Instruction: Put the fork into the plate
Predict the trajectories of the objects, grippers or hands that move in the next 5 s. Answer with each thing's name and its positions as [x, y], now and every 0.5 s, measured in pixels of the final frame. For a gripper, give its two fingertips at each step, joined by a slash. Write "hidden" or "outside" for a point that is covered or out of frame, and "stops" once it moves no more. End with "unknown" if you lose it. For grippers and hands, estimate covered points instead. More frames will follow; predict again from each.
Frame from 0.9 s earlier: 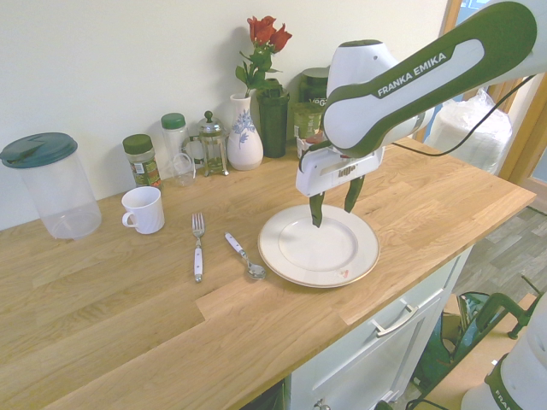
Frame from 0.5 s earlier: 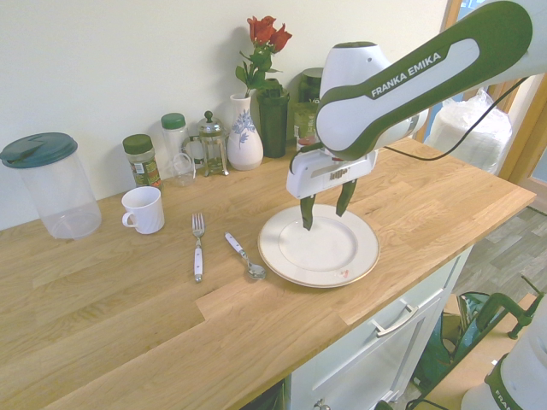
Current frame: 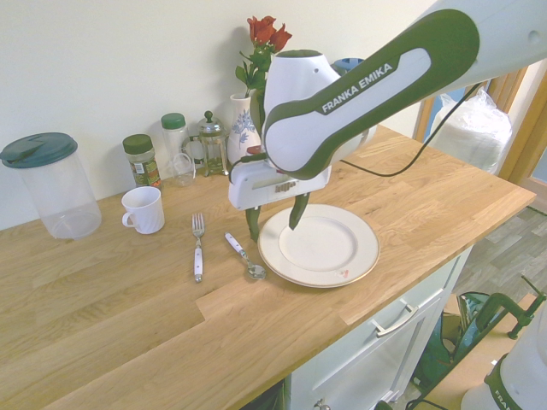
fork with white handle: [198, 248] [198, 248] [198, 248] [198, 248] [199, 247] [196, 250] [202, 223] [248, 196] [287, 203] [307, 224] [308, 238]
robot gripper: [256, 242]/[292, 230] [212, 257]/[253, 244] [195, 268]/[234, 254] [181, 278]/[218, 263] [195, 272]/[214, 262] [201, 267]/[212, 262] [209, 237]/[218, 232] [255, 210]/[263, 206] [294, 217]/[302, 213] [314, 238]/[323, 233] [319, 254]/[327, 250]

